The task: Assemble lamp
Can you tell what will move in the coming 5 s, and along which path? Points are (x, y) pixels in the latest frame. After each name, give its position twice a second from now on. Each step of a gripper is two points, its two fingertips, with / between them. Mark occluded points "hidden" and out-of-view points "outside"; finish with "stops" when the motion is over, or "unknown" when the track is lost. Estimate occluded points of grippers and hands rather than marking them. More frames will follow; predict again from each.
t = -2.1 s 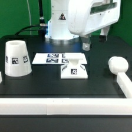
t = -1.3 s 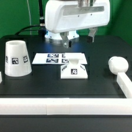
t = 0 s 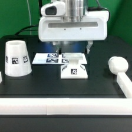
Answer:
white lamp base: (74, 67) (74, 67) (74, 67) (75, 68) (83, 74) (95, 82) (105, 87) (110, 89) stops
gripper: (61, 54)/(84, 53) (62, 58)/(84, 57) (65, 58)/(82, 58) (65, 58)/(82, 58) (73, 65)/(91, 64) (85, 72)/(105, 71) (97, 78)/(119, 76) (99, 79)/(123, 77) (93, 73)/(119, 70) (96, 58)/(120, 57) (109, 59)/outside

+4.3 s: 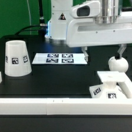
white lamp bulb: (118, 65) (118, 65) (118, 65) (118, 65) (118, 65) (118, 65) (118, 65) (118, 65) (118, 65) (117, 65) (118, 59)
gripper: (90, 63)/(115, 61) (108, 57)/outside (107, 59)/(131, 57) (108, 58)/(131, 57) (109, 58)/(131, 57) (111, 58)/outside (108, 59)/(130, 58) (108, 65)/(129, 65) (106, 69)/(127, 69) (108, 69)/(125, 69) (105, 54)/(124, 53)

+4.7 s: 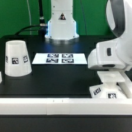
white lamp bulb: (117, 65) (118, 55) (120, 44) (120, 38) (118, 39) (117, 37) (118, 40) (117, 45) (113, 48) (113, 51) (113, 54)
gripper: (107, 69)/(125, 68) (105, 47)/(124, 45) (107, 49)/(127, 46) (110, 42)/(131, 39) (107, 41)/(130, 38) (105, 39)/(128, 36) (108, 36)/(131, 35) (106, 43)/(129, 42) (103, 47)/(125, 46) (103, 48)/(126, 47) (103, 53)/(125, 51)

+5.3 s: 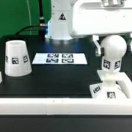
gripper: (103, 55)/(125, 53) (102, 55)/(126, 53) (103, 45)/(130, 44) (104, 41)/(131, 39) (104, 46)/(130, 42) (101, 52)/(127, 47) (102, 53)/(125, 48) (102, 52)/(125, 49) (102, 50)/(128, 51) (104, 49)/(126, 53) (109, 48)/(124, 55)

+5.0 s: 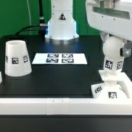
gripper: (109, 48)/(124, 55) (110, 47)/(127, 55) (107, 49)/(131, 54) (103, 51)/outside (104, 52)/outside (106, 54)/(129, 49) (113, 55)/(123, 48) (118, 56)/(115, 48) (118, 55)/(111, 48) (117, 55)/(111, 48) (108, 55)/(115, 49)

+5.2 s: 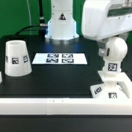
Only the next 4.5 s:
gripper: (105, 54)/(118, 50) (103, 54)/(122, 51) (100, 52)/(124, 52) (102, 50)/(126, 54) (106, 50)/(126, 56) (110, 49)/(126, 56) (109, 49)/outside (99, 53)/(129, 55) (97, 55)/(127, 53) (103, 56)/(128, 51)

